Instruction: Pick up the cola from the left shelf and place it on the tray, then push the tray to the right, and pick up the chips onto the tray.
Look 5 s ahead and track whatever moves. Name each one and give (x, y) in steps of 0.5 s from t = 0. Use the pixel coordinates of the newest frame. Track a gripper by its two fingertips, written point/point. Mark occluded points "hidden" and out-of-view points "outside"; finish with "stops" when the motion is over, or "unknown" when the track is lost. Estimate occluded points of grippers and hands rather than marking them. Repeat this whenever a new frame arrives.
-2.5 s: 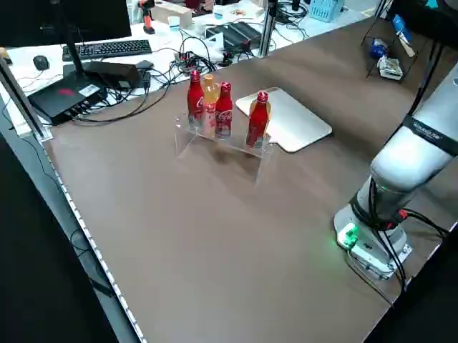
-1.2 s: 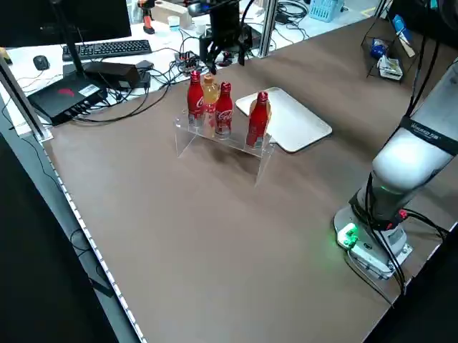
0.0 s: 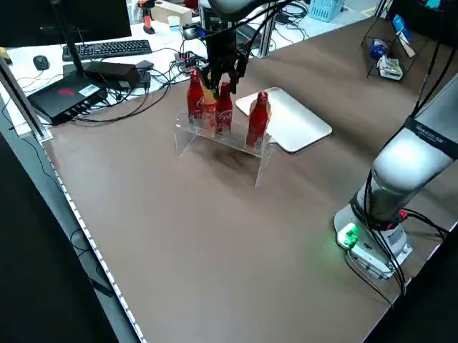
red cola bottle: (224, 111) (225, 107) (225, 102) (231, 85) (254, 72) (279, 73) (282, 84) (285, 94) (286, 99) stops
left gripper: (216, 98)/(234, 92) (218, 92)/(234, 87) (220, 85)/(233, 82) (226, 67)/(239, 64) (252, 52)/(263, 50) (279, 53)/(288, 49) (277, 62)/(287, 56) (275, 71)/(286, 63) (265, 86)/(279, 78) (255, 102)/(272, 94) (254, 109)/(269, 103)

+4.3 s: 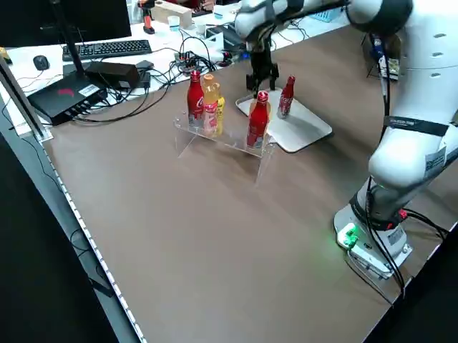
red cola bottle: (286, 99) (286, 99) (286, 99) (287, 98) (293, 95) (310, 89) (334, 81) (338, 81) (343, 80) stops
white rectangular tray: (284, 119) (284, 119) (284, 119) (285, 119) (291, 115) (307, 108) (330, 100) (335, 99) (339, 99) stops
teal chips bag: hidden hidden hidden hidden hidden hidden (352, 64) (348, 74) (343, 84) stops
left gripper: (255, 98)/(273, 90) (254, 106)/(270, 99) (253, 113)/(268, 107) (253, 116)/(267, 111) (264, 118)/(272, 113) (285, 118)/(289, 113) (310, 107)/(314, 102) (298, 92)/(307, 84) (286, 76)/(299, 66) outside outside

